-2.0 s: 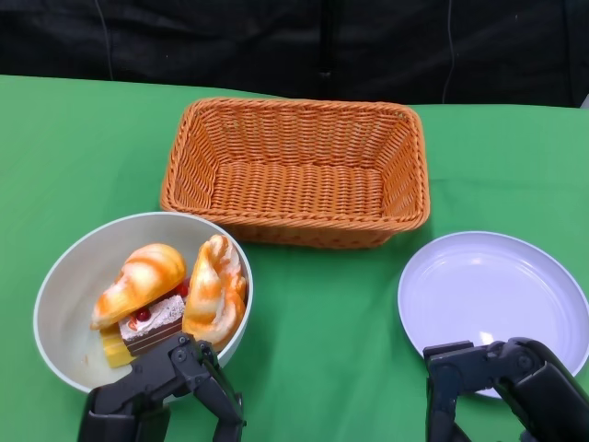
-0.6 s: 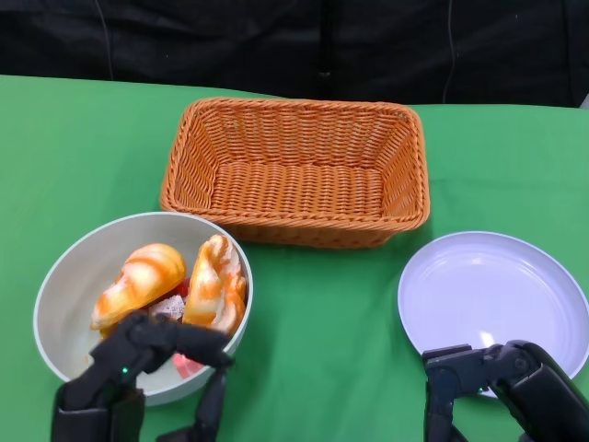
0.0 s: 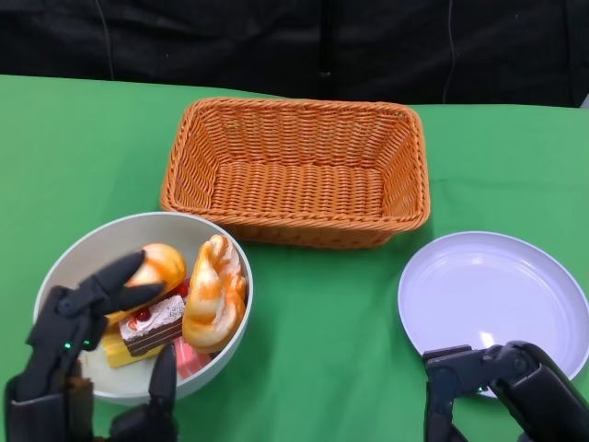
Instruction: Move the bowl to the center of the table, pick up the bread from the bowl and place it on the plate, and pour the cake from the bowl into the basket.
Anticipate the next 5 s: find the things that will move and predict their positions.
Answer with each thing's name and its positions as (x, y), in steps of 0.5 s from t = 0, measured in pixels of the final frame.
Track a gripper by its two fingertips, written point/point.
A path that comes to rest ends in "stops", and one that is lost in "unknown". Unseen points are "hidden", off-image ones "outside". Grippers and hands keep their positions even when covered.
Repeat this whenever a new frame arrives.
pale gray bowl: (144, 308) (144, 308) (144, 308) (144, 308) (144, 308) (144, 308) (160, 308) (188, 308) (231, 309) (266, 312) (281, 313)
golden ring bread: (214, 295) (214, 295) (214, 295) (214, 295) (214, 295) (214, 295) (232, 294) (261, 292) (302, 289) (334, 292) (349, 293)
orange and white twisted ring bread: (140, 285) (140, 285) (140, 285) (140, 285) (140, 285) (140, 285) (154, 285) (178, 286) (215, 289) (246, 291) (260, 293)
chocolate cake slice: (154, 325) (154, 325) (154, 325) (154, 325) (154, 325) (154, 325) (170, 325) (198, 325) (239, 326) (271, 328) (286, 330)
yellow cake slice: (132, 342) (132, 342) (132, 342) (132, 342) (132, 342) (132, 342) (147, 342) (172, 342) (211, 346) (241, 348) (255, 350)
salmon striped cake slice: (191, 351) (191, 351) (191, 351) (191, 351) (191, 351) (191, 351) (208, 351) (236, 351) (279, 351) (310, 353) (325, 353)
bright pink cake slice: (185, 294) (185, 294) (185, 294) (185, 294) (185, 294) (185, 294) (201, 293) (227, 291) (265, 290) (297, 292) (310, 293)
left gripper: (168, 346)/(143, 255) (143, 331)/(64, 216) (90, 314)/(12, 211) (57, 299)/(0, 224) (48, 291)/(1, 244) (44, 282)/(19, 259) (58, 279)/(50, 268) (82, 280)/(84, 276) (122, 293)/(124, 285) (162, 294)/(159, 285) (177, 301)/(168, 286)
right gripper: (447, 429)/(435, 440) (447, 431)/(435, 440) (445, 435)/(434, 440) (446, 437)/(435, 440) (448, 439)/(438, 440) (450, 440)/(440, 440) (446, 437)/(434, 440) (440, 430)/(424, 440) (415, 402)/(380, 355) (387, 394)/(352, 312) (379, 378)/(344, 286)

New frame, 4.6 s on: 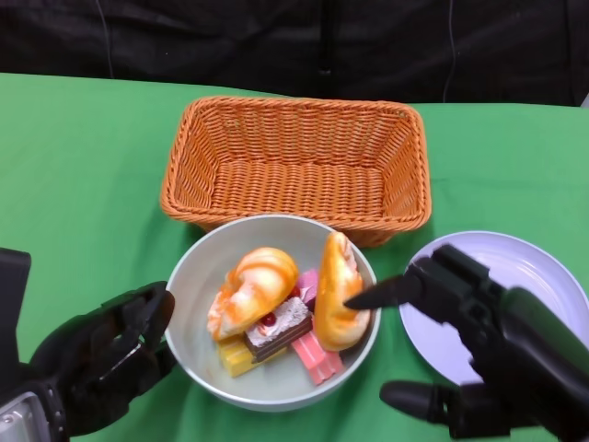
pale gray bowl: (272, 312) (283, 313) (293, 314) stops
golden ring bread: (341, 293) (351, 293) (362, 293) (365, 294) (363, 295) (362, 260) (382, 216) (427, 227) (478, 266) (503, 265) (500, 274)
orange and white twisted ring bread: (252, 292) (261, 293) (271, 295) stops
chocolate cake slice: (278, 329) (288, 330) (299, 331) stops
yellow cake slice: (248, 348) (257, 351) (266, 353) stops
salmon striped cake slice: (317, 354) (328, 353) (339, 353) stops
bright pink cake slice: (303, 293) (312, 293) (320, 293) stops
left gripper: (169, 294)/(166, 285) (179, 303)/(169, 287) (188, 313)/(172, 289) (194, 317)/(176, 289) (199, 318)/(180, 287) (202, 317)/(183, 284) (202, 315)/(186, 282) stops
right gripper: (382, 392)/(346, 304) (379, 375)/(343, 282) (376, 358)/(340, 259) (368, 348)/(331, 256) (357, 342)/(317, 265) (366, 319)/(344, 290) (399, 286)/(384, 276) (458, 280)/(440, 277) (527, 286)/(505, 293) (531, 321)/(493, 290) (512, 332)/(471, 259)

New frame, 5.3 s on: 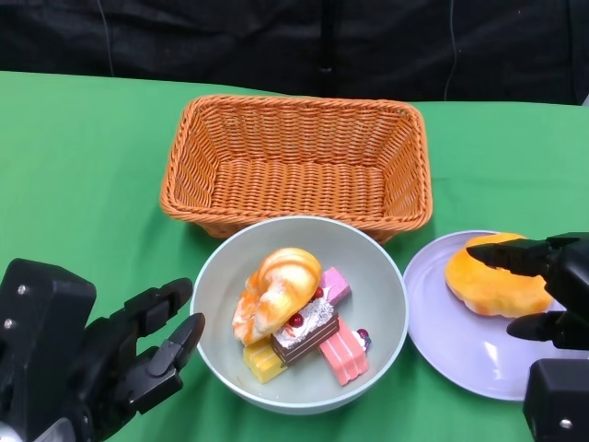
pale gray bowl: (297, 315) (311, 315) (332, 317) (344, 319) (343, 319) (341, 319) (341, 324) (341, 329) stops
orange and white twisted ring bread: (274, 296) (286, 296) (305, 300) (315, 302) (313, 301) (311, 300) (309, 306) (306, 311) (327, 300) (354, 284) (449, 258)
chocolate cake slice: (303, 331) (317, 331) (336, 334) (346, 336) (343, 337) (341, 337) (343, 345) (346, 352) (345, 350) (344, 346) (344, 345)
yellow cake slice: (270, 355) (283, 356) (303, 360) (315, 363) (314, 363) (313, 363) (312, 367) stops
salmon striped cake slice: (343, 353) (356, 351) (376, 352) (387, 353) (386, 353) (386, 353) (386, 358) (386, 364) stops
bright pink cake slice: (324, 293) (336, 293) (353, 294) (363, 295) (361, 295) (359, 295) (361, 298) (362, 301) hidden hidden (343, 301)
left gripper: (202, 314)/(190, 281) (216, 324)/(202, 286) (234, 336)/(222, 294) (242, 341)/(231, 296) (236, 333)/(224, 290) (230, 326)/(216, 284) (231, 326)/(218, 284) (233, 327)/(220, 284) (233, 329)/(221, 286) (233, 332)/(221, 289) (234, 334)/(222, 289)
right gripper: (508, 329)/(467, 250) (386, 320)/(338, 227) (355, 321)/(307, 237) (337, 323)/(289, 246) (338, 327)/(291, 254) (339, 331)/(294, 262) (340, 327)/(297, 277) (340, 323)/(300, 292) (368, 313)/(327, 281) (403, 302)/(359, 264) (498, 290)/(456, 239)

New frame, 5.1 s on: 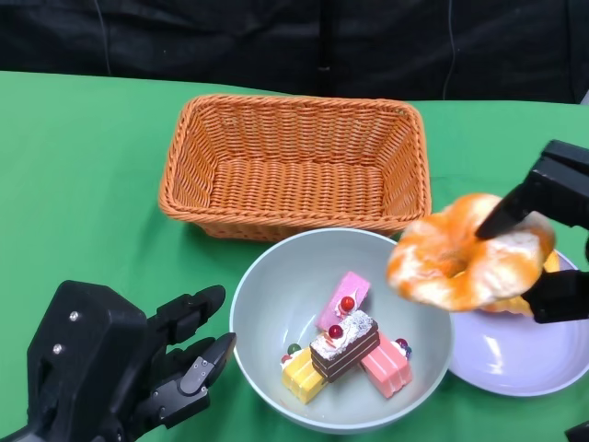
golden ring bread: (509, 272) (509, 272) (508, 276) (504, 284) (490, 278) (484, 275) stops
orange and white twisted ring bread: (471, 252) (525, 254) (530, 278) (529, 339) (556, 309) (565, 295) (562, 292) stops
left gripper: (235, 334)/(223, 289) (227, 332)/(216, 288) (229, 333)/(217, 289) (229, 333)/(217, 287) (225, 332)/(214, 286) (233, 357)/(235, 290) (248, 398)/(272, 298) (253, 417)/(293, 316) (240, 401)/(290, 348) (246, 395)/(296, 371) (266, 406)/(298, 394)
right gripper: (520, 287)/(479, 234) (564, 281)/(530, 239) (565, 293)/(526, 254) (559, 342)/(487, 287) (546, 371)/(471, 273) (531, 373)/(464, 281) (517, 357)/(463, 303) (511, 353)/(470, 337) (519, 367)/(487, 388) (521, 375)/(492, 411) (518, 378)/(488, 414)

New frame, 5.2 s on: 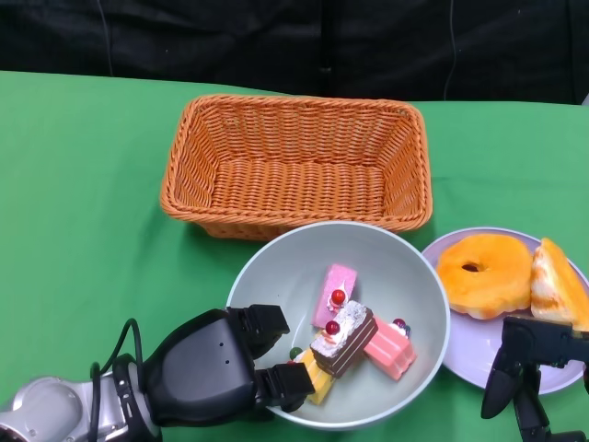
pale gray bowl: (338, 325) (345, 286) (347, 248) (391, 155) (373, 119) (355, 83) (316, 99) (281, 121) (280, 118) (291, 104) (299, 116)
chocolate cake slice: (343, 338) (357, 301) (355, 258) (380, 155) hidden hidden hidden hidden hidden hidden hidden
yellow cake slice: (316, 371) (337, 344) (343, 307) hidden hidden hidden hidden hidden hidden hidden hidden
salmon striped cake slice: (387, 347) (410, 303) (410, 268) hidden hidden hidden hidden hidden hidden hidden hidden
bright pink cake slice: (335, 296) (343, 259) (334, 231) (364, 152) hidden hidden hidden (323, 194) hidden hidden hidden
left gripper: (274, 413)/(296, 405) (290, 399)/(303, 379) (296, 370)/(316, 314) (348, 273)/(337, 182) (346, 205)/(311, 141) (345, 137)/(286, 100) (298, 122)/(258, 101) (248, 121)/(236, 110) (232, 123)/(244, 110) (243, 107)/(255, 94) (274, 136)/(252, 110)
right gripper: (517, 379)/(486, 415) (517, 377)/(485, 411) (519, 374)/(487, 406) (515, 373)/(481, 405) (515, 377)/(481, 410) (514, 381)/(480, 415) (514, 384)/(480, 419) (513, 388)/(480, 423) (512, 392)/(479, 427) stops

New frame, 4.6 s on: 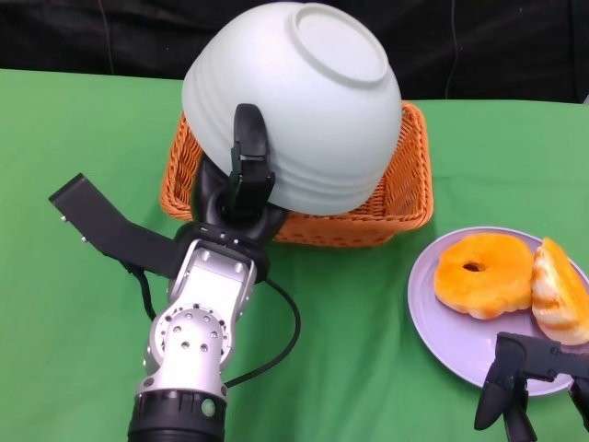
pale gray bowl: (292, 108) (301, 118) (310, 142) (316, 198) (307, 268) (294, 307) (283, 315) (272, 324) (262, 326) (251, 336) (248, 338)
left gripper: (247, 105)/(257, 96) (281, 144)/(250, 114) (313, 205)/(256, 144) (325, 302)/(280, 221) (310, 401)/(308, 341) (294, 440)/(312, 402) (278, 439)/(296, 406) (262, 438)/(279, 410) (250, 440)/(267, 420) (256, 440)/(306, 400) (265, 440)/(325, 343)
right gripper: (512, 392)/(479, 427) (512, 395)/(479, 430) (513, 397)/(479, 432) (513, 398)/(479, 433) (514, 399)/(480, 434) (514, 399)/(480, 434) (516, 401)/(480, 437) (518, 404)/(480, 440) (518, 406)/(480, 440) (518, 406)/(480, 440) (510, 405)/(475, 440)

